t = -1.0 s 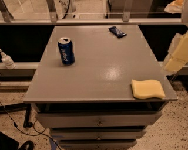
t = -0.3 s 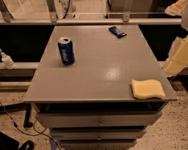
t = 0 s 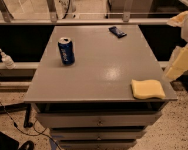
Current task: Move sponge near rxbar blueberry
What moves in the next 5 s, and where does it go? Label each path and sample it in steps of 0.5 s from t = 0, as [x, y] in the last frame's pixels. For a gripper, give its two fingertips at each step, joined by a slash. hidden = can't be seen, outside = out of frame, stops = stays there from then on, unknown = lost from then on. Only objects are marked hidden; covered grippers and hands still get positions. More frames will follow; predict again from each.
yellow sponge: [148, 89] [148, 89] [148, 89] [148, 89] [148, 89] [143, 81] [141, 67] [141, 57] [141, 54] [140, 43] [138, 36]
robot gripper: [167, 23]/[165, 80] [167, 42]/[165, 89] [168, 58]/[164, 99] [160, 69]/[157, 99] [152, 80]/[151, 100] [148, 73]/[146, 89] [146, 61]/[144, 75] [146, 51]/[143, 65] [146, 47]/[143, 61] [145, 37]/[142, 49] [142, 31]/[140, 41]

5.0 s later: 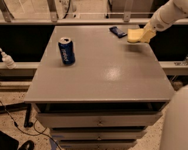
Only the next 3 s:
yellow sponge: [138, 36] [133, 33] [127, 34] [127, 33] [128, 30] [127, 38] [126, 38]
robot gripper: [142, 31]/[140, 41] [136, 28]/[134, 38] [131, 29]/[129, 38] [131, 29]/[129, 38] [131, 26]/[130, 36] [138, 20]/[129, 41] [142, 20]/[131, 44]

